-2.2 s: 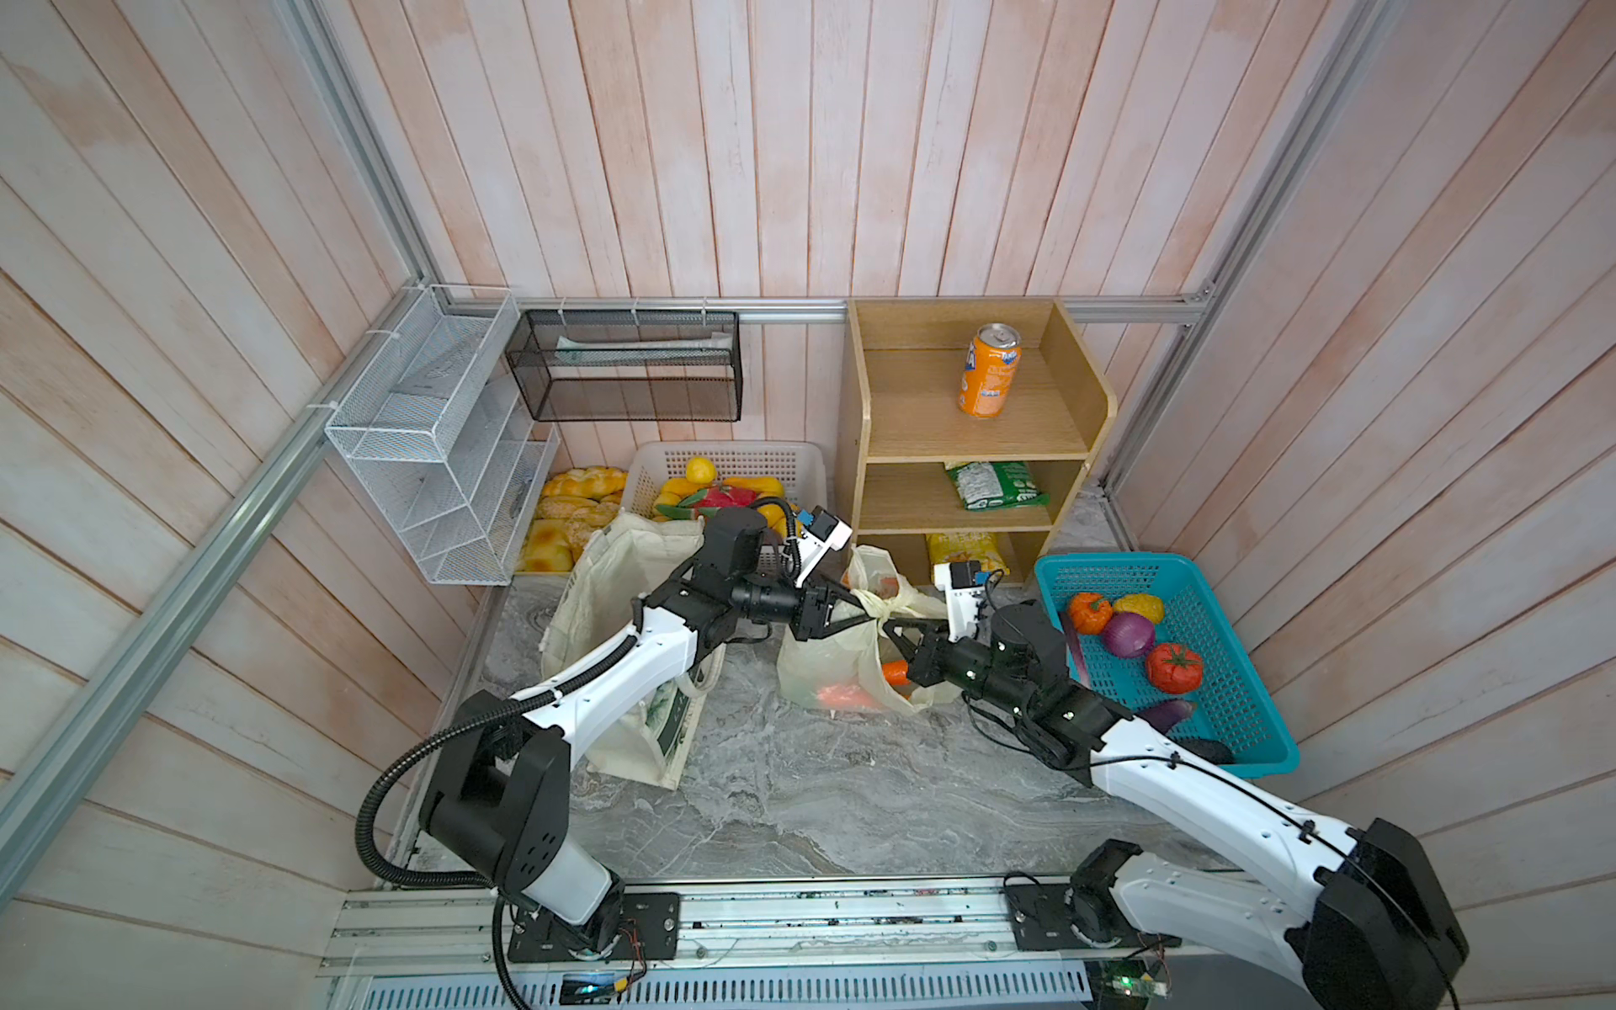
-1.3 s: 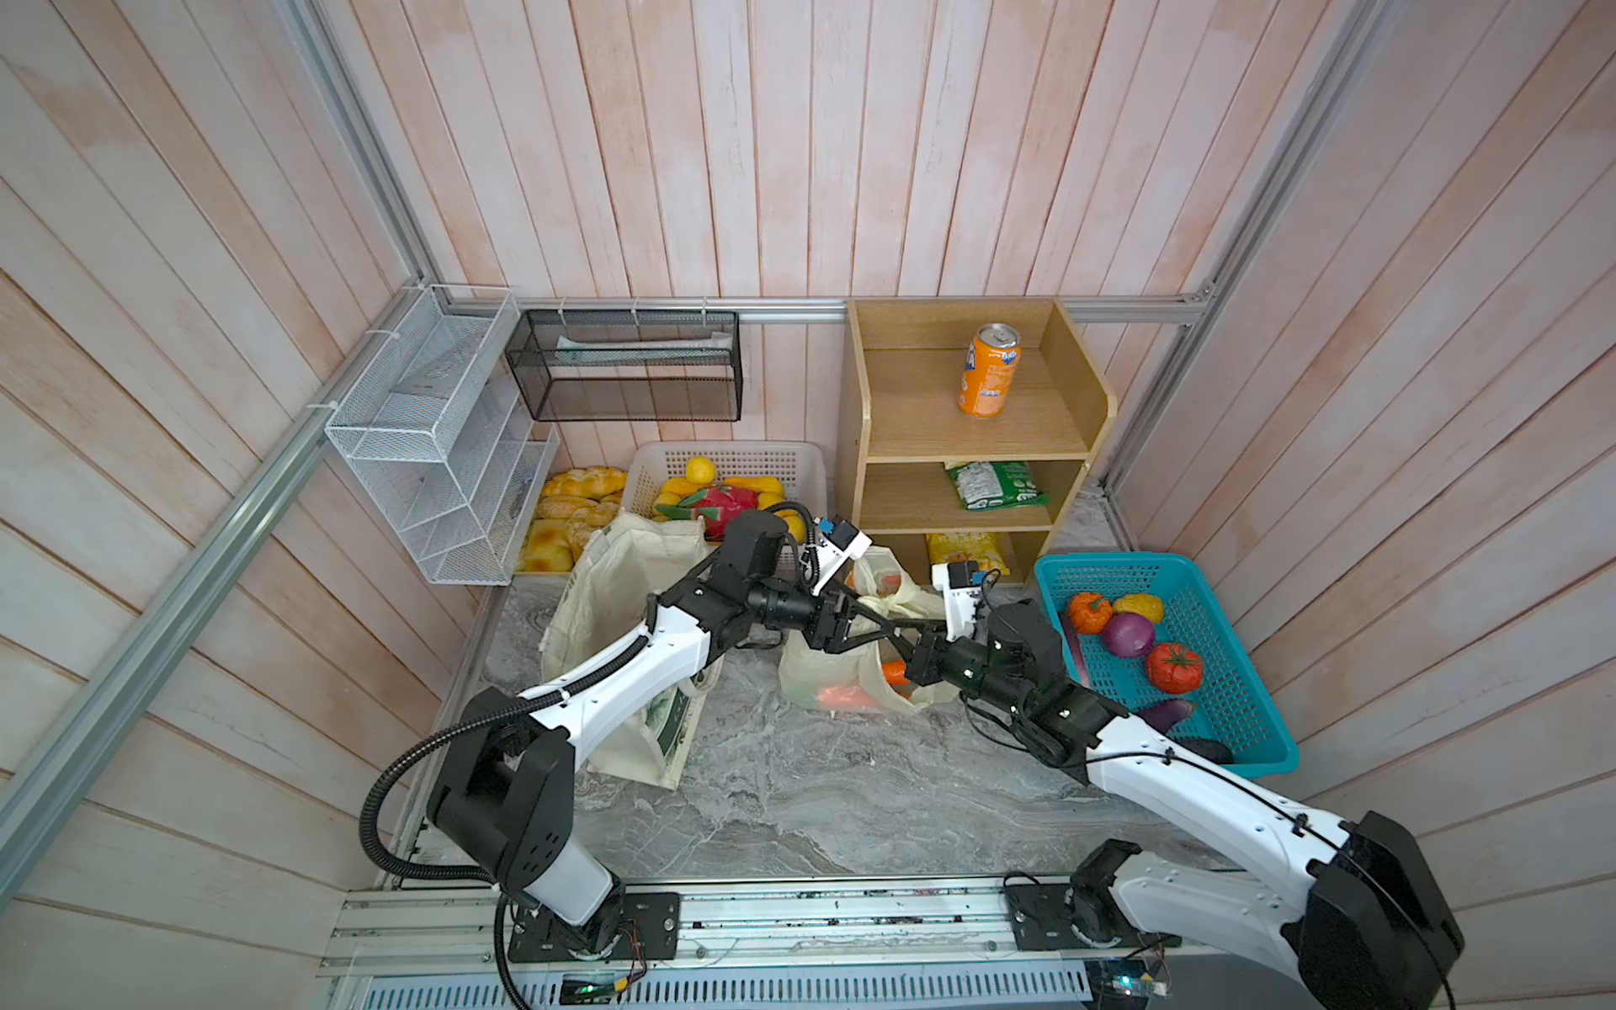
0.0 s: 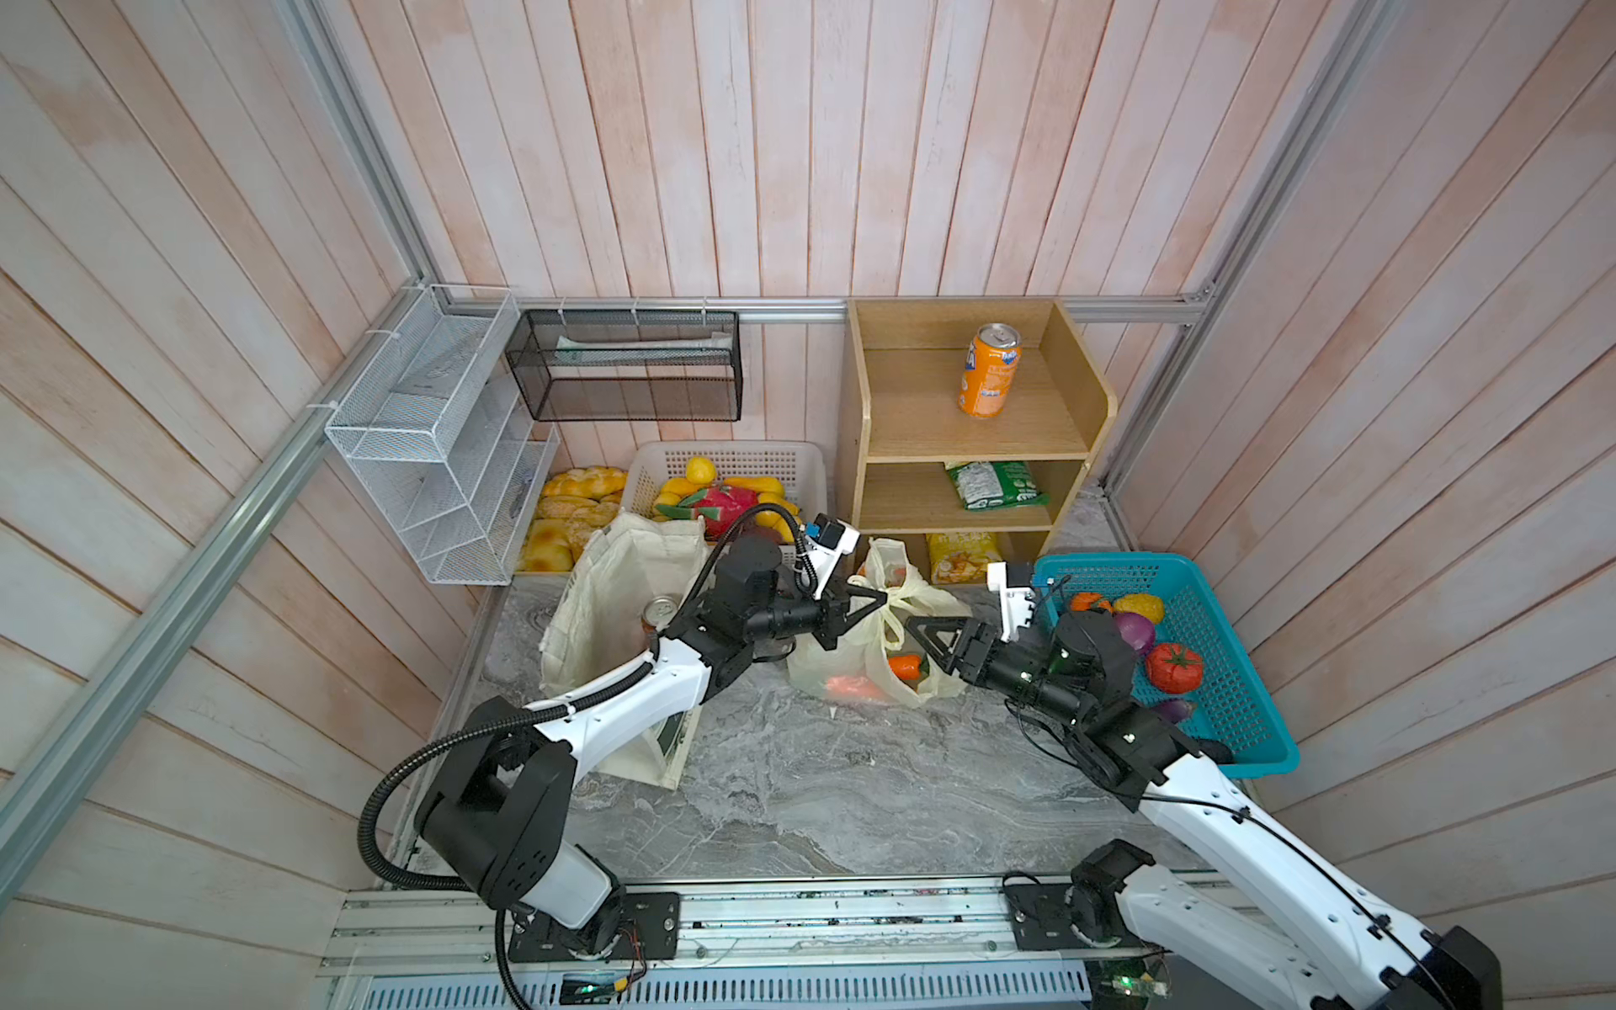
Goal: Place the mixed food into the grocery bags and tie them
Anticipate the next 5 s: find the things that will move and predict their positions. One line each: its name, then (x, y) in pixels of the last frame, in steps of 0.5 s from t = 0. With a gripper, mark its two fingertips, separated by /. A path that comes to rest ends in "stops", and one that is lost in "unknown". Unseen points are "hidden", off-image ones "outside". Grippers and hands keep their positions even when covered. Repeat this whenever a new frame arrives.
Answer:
robot's right gripper: (908, 622)/(925, 629) (889, 609)/(894, 629) (881, 589)/(881, 613) (884, 575)/(880, 595) (888, 576)/(886, 584) (894, 571)/(892, 577) (906, 576)/(901, 589) (924, 595)/(918, 617) (899, 615)/(896, 641) (881, 597)/(878, 624) (883, 589)/(880, 602)

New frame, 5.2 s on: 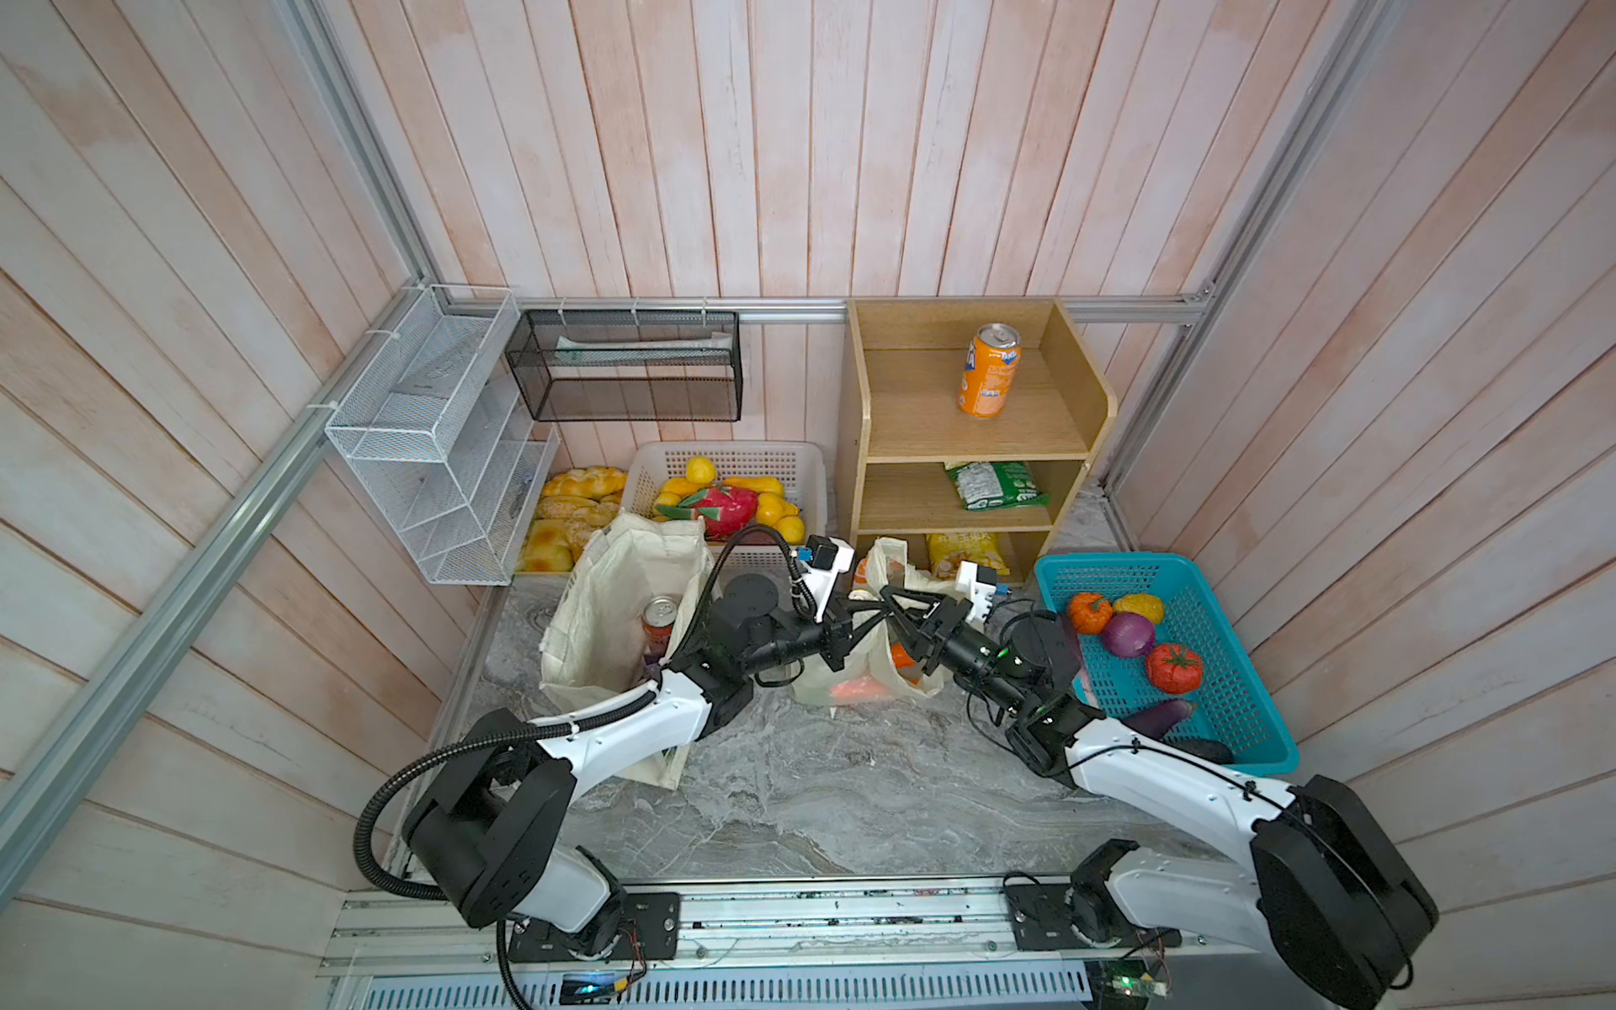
pale yellow plastic bag: (876, 626) (879, 626) (886, 633) (894, 640) (900, 645) (901, 646) (903, 648) (904, 649) (904, 649) (894, 649) (885, 649)
robot's left gripper: (891, 609)/(891, 609) (892, 612)/(892, 612) (890, 609)/(894, 613) (829, 594)/(855, 615) (851, 568)/(877, 583) (873, 575)/(889, 589) (893, 608)/(907, 621) (902, 614)/(913, 624) (912, 621)/(913, 621) (909, 612)/(909, 612) (903, 600)/(903, 600)
robot's right gripper: (883, 590)/(882, 598) (892, 585)/(889, 596) (893, 591)/(893, 591) (920, 607)/(920, 607) (917, 618)/(917, 618) (914, 631)/(915, 631) (914, 634)/(914, 634) (912, 635)/(912, 635) (912, 635)/(912, 635) (918, 640)/(923, 629) (923, 663)/(927, 657)

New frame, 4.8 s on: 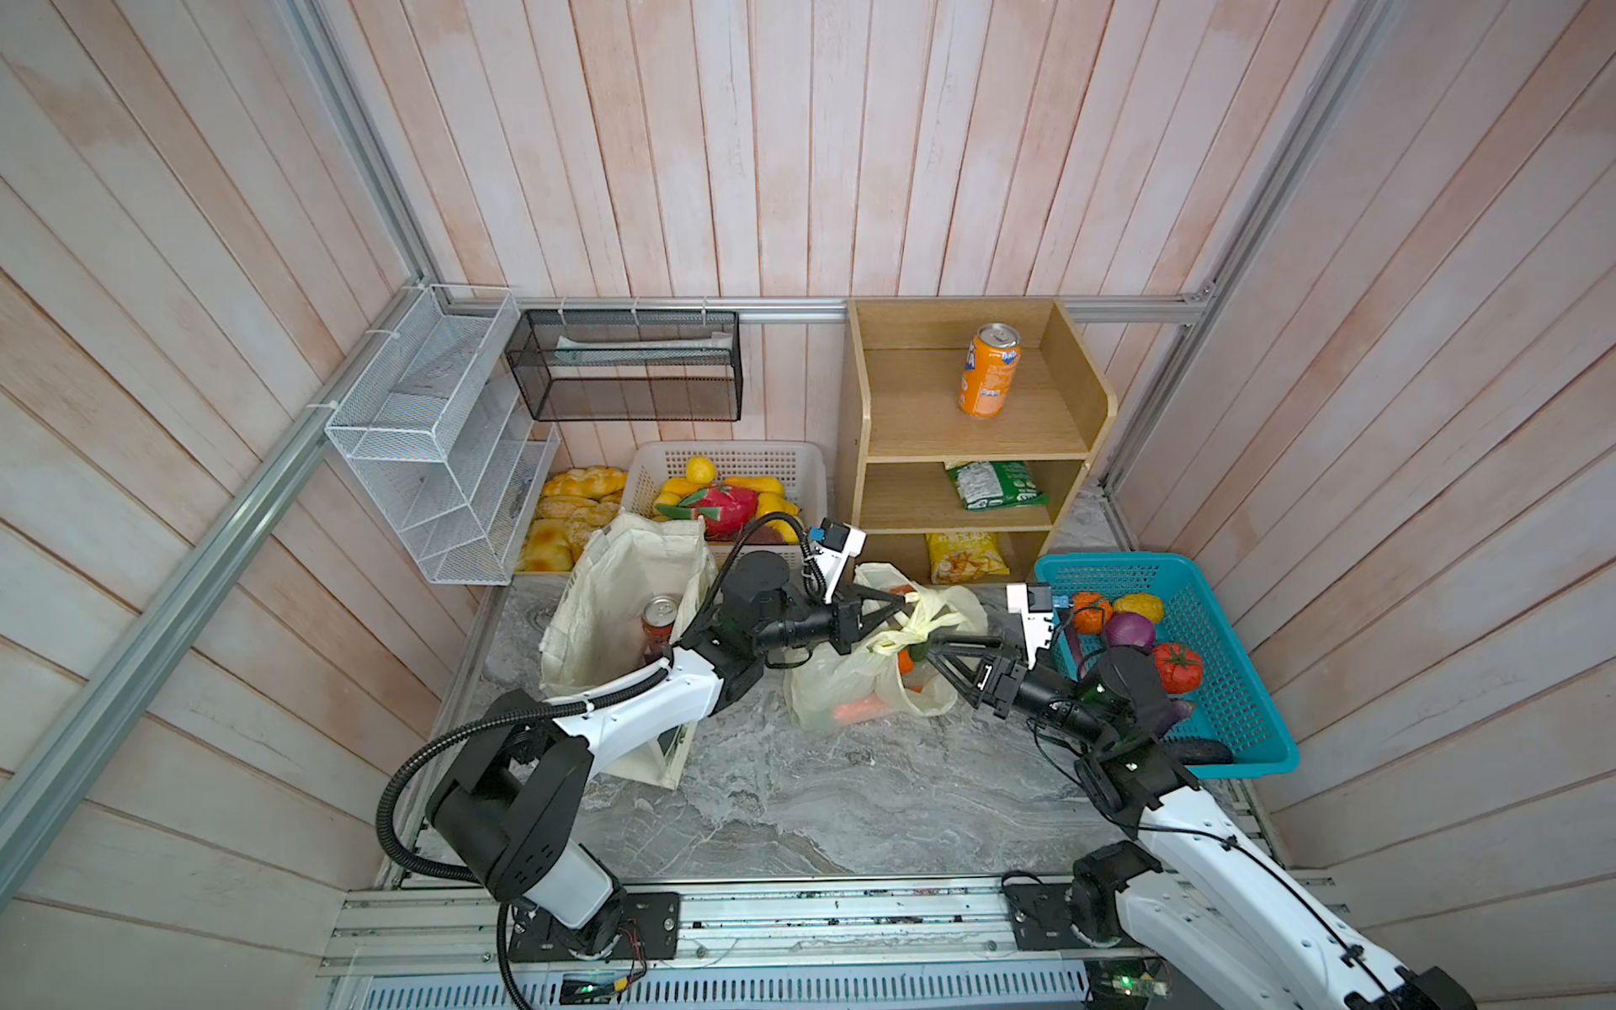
pale yellow plastic bag: (886, 649) (884, 649) (881, 646) (877, 647) (888, 656) (906, 666) (923, 671) (927, 641) (937, 654) stops
robot's left gripper: (904, 603)/(904, 603) (903, 597)/(903, 597) (902, 598)/(902, 598) (898, 595)/(898, 595) (865, 578)/(865, 578) (828, 586)/(828, 586) (817, 593)/(817, 593) (833, 562)/(833, 562) (824, 574)/(824, 574) stops
robot's right gripper: (928, 650)/(934, 641) (893, 667)/(896, 664) (880, 638)/(882, 639) (882, 632)/(883, 632) (948, 638)/(949, 638) (998, 632)/(998, 632) (1025, 644)/(1025, 645) (1033, 628)/(1033, 628) (1040, 628)/(1040, 629) (1053, 641)/(1053, 641) (1051, 640)/(1051, 641)

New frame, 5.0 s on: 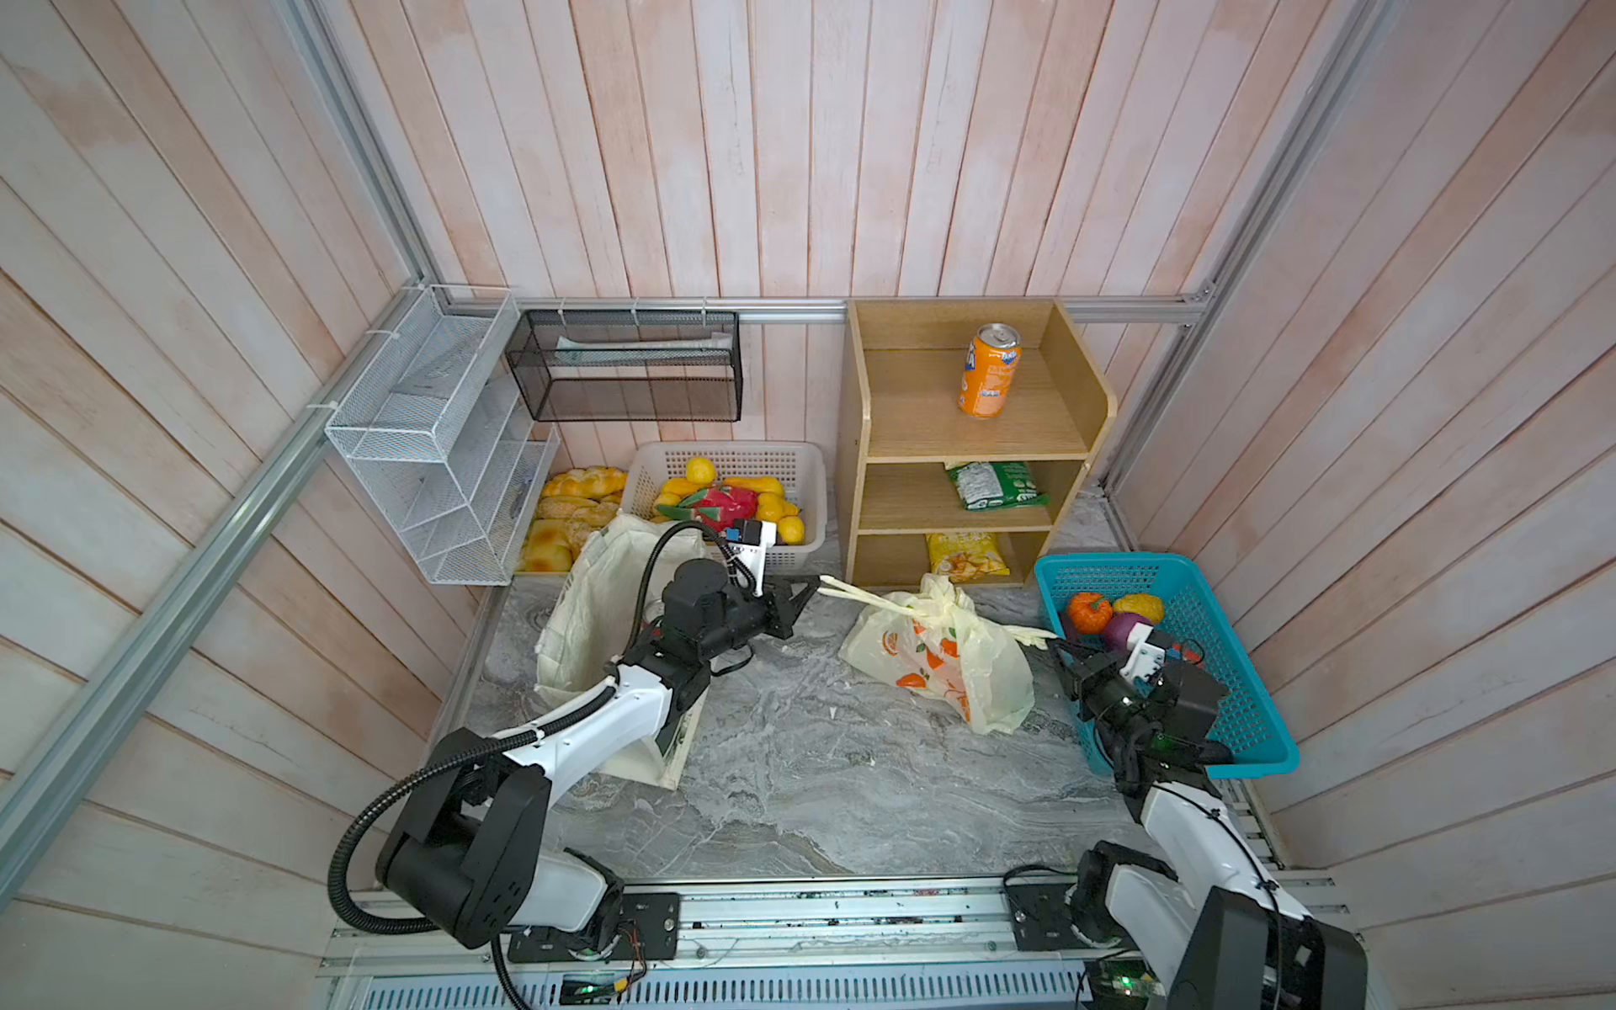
pale yellow plastic bag: (942, 651) (938, 651) (946, 658) (933, 653) (895, 657) (879, 660) (881, 658) (881, 656) (876, 658) (919, 635) (954, 634)
robot's left gripper: (817, 579)/(817, 579) (834, 569)/(834, 569) (823, 589)/(823, 589) (835, 569)/(835, 569) (891, 579)/(891, 579) (886, 580)/(886, 580) (869, 577)/(869, 577) (868, 578)/(868, 578) (868, 578)/(868, 578) (848, 580)/(848, 580) (818, 577)/(818, 577)
robot's right gripper: (1051, 640)/(1051, 641) (1046, 631)/(1047, 631) (1059, 646)/(1059, 646) (1019, 606)/(1019, 607) (931, 606)/(931, 606) (925, 597)/(930, 598) (948, 598)/(948, 598) (982, 613)/(1009, 628) (954, 620)/(971, 640) (983, 587)/(983, 587) (1048, 592)/(1049, 592)

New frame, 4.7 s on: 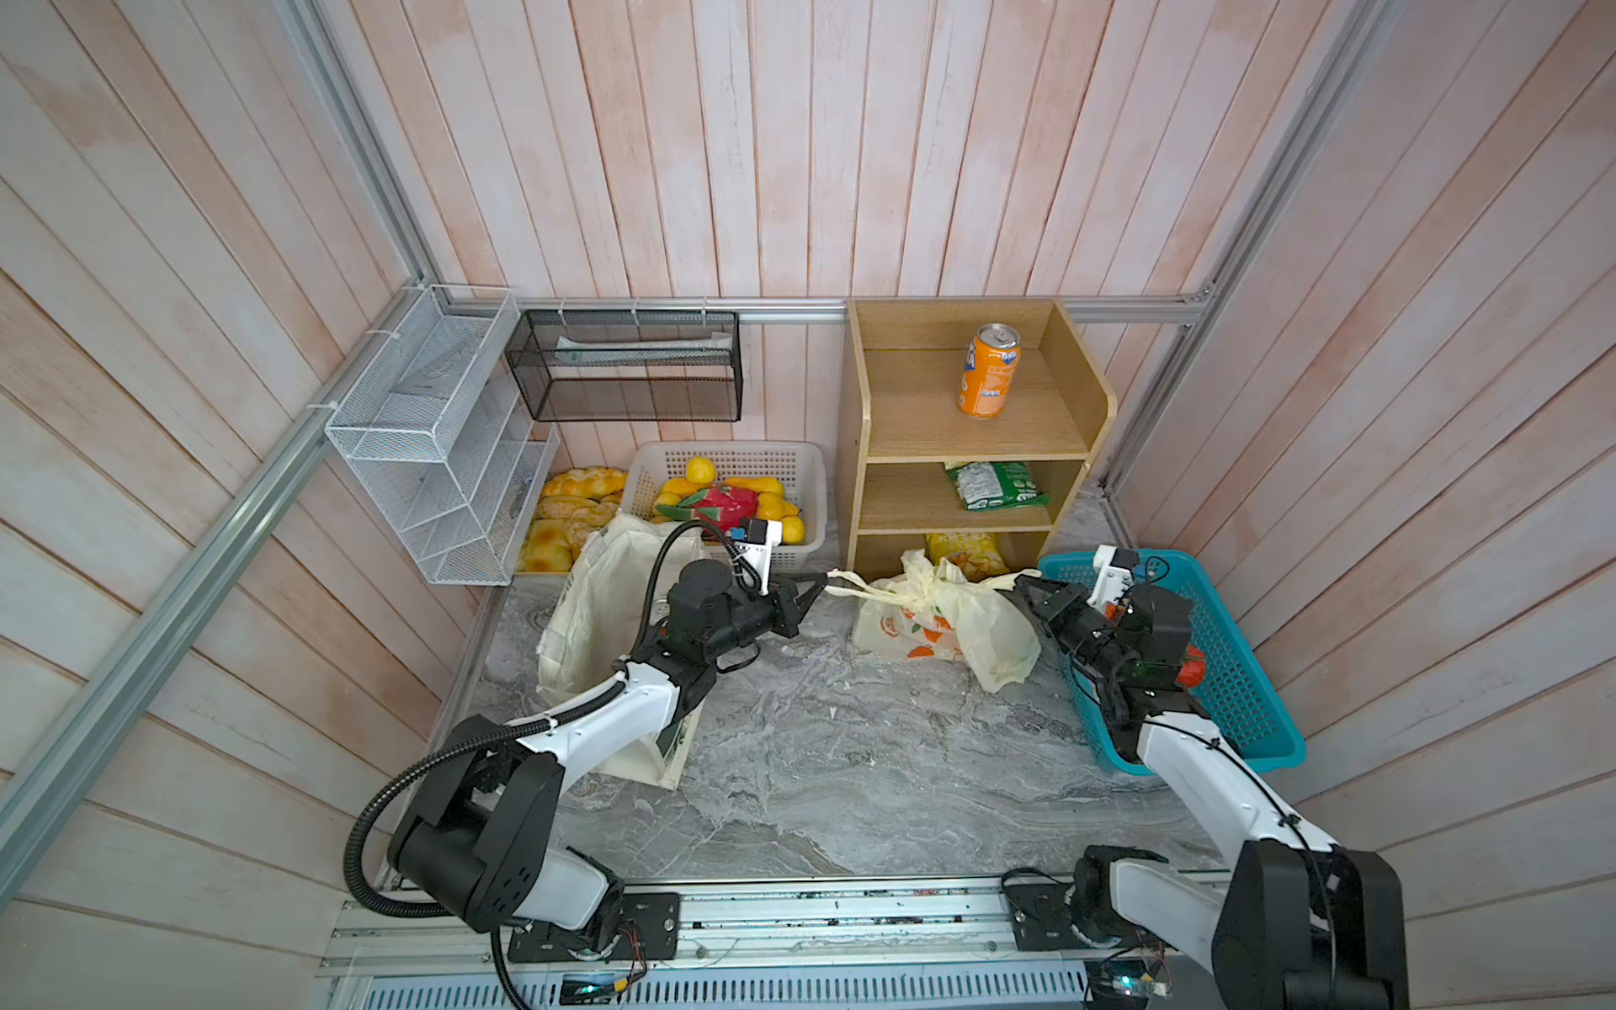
pale yellow plastic bag: (944, 621) (959, 640) (940, 640) (904, 640) (869, 646) (869, 646) (869, 646) (866, 649) (862, 649) (872, 628) (886, 600)
robot's left gripper: (826, 579)/(826, 579) (817, 584)/(817, 584) (813, 572)/(813, 572) (891, 563)/(891, 563) (902, 571)/(902, 571) (872, 579)/(872, 579) (866, 579)/(866, 579) (862, 577)/(862, 577) (853, 575)/(861, 579) (756, 504)/(785, 507) (692, 591)/(729, 593)
robot's right gripper: (1018, 579)/(1018, 579) (1056, 604)/(1056, 604) (1037, 606)/(1038, 606) (940, 589)/(941, 589) (915, 598)/(915, 598) (950, 613)/(987, 610) (889, 612)/(936, 590) (863, 625)/(903, 602) (861, 624)/(862, 623) (883, 609)/(884, 609) (902, 571)/(903, 570)

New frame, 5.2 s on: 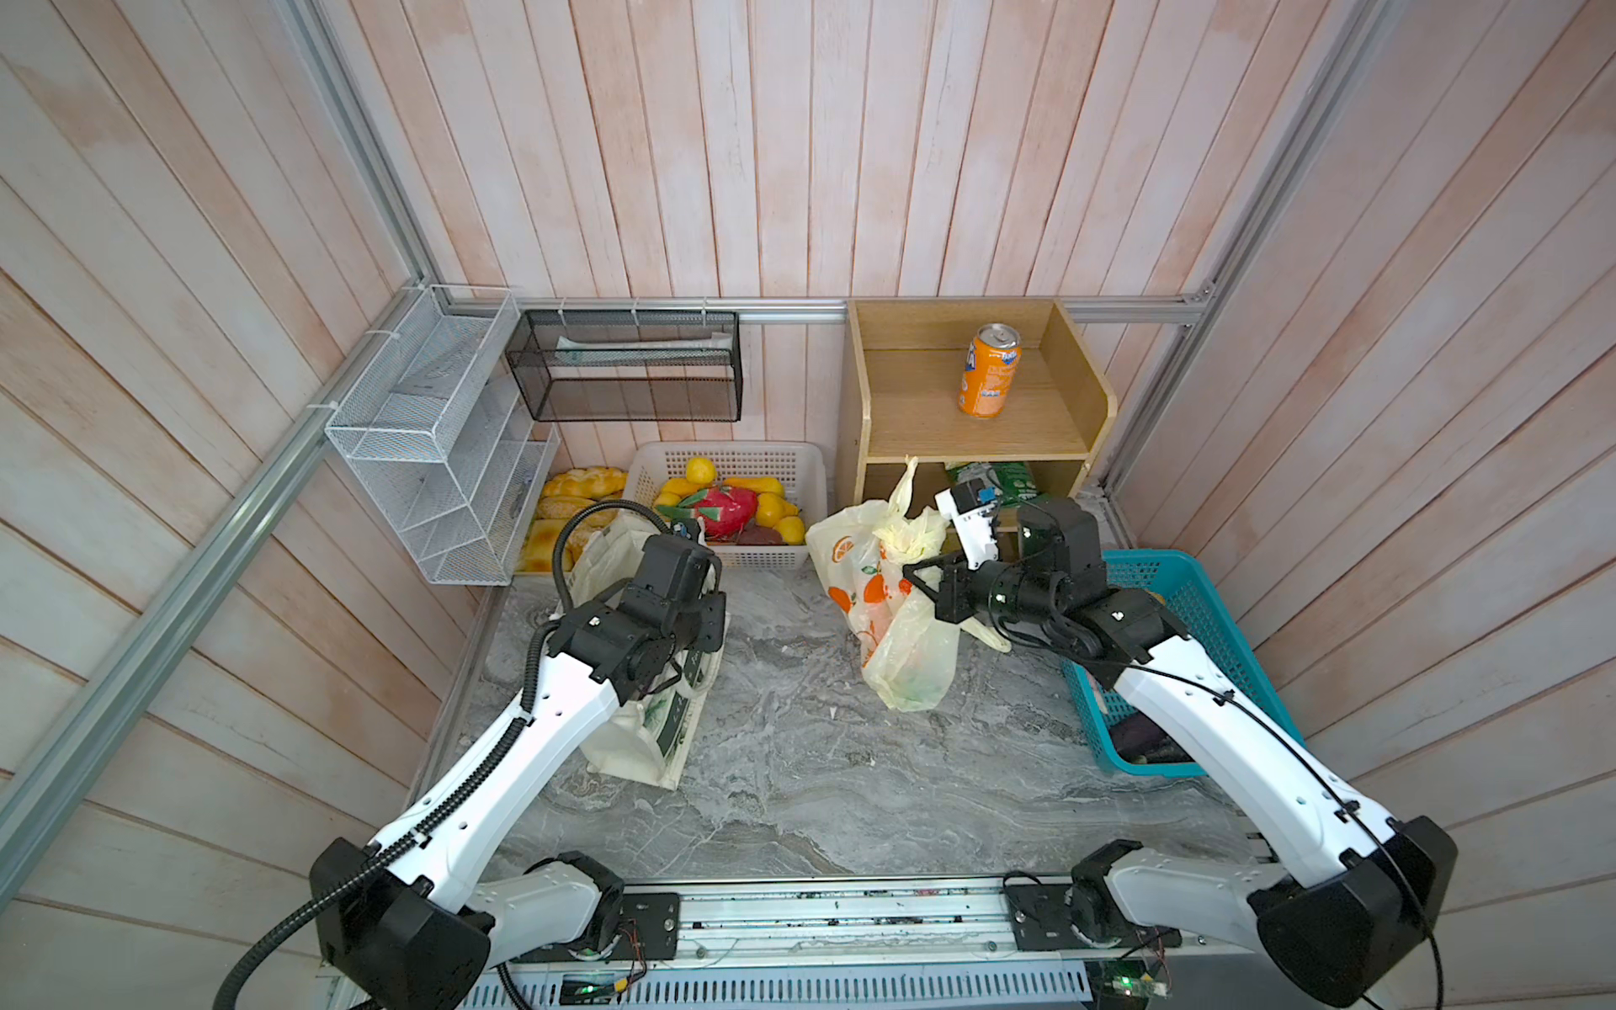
pale yellow plastic bag: (891, 591) (896, 573) (930, 533) (902, 491) (806, 531) (780, 588) (774, 629) (774, 640) (775, 639) stops
cream canvas tote bag: (639, 649) (649, 656) (740, 666) (768, 659) (768, 656) (770, 659) (774, 659) (775, 659) (777, 657) (778, 656) (788, 646)
robot's left gripper: (679, 606)/(717, 610) (745, 626)/(745, 626) (835, 594)/(851, 595) (723, 533)/(760, 530) (696, 601)/(723, 599) (721, 599)/(721, 599) (720, 598)/(720, 598) (718, 599)/(718, 599) (717, 599)/(718, 599) (718, 599)/(718, 599) (745, 599)/(746, 598)
robot's right gripper: (904, 571)/(904, 570) (914, 552)/(914, 552) (956, 506)/(956, 506) (935, 460)/(936, 460) (817, 502)/(818, 502) (796, 582)/(797, 582) (780, 660)/(781, 659) (755, 679)/(782, 666) (744, 617)/(783, 597) (863, 614)/(911, 604) (809, 589)/(809, 589)

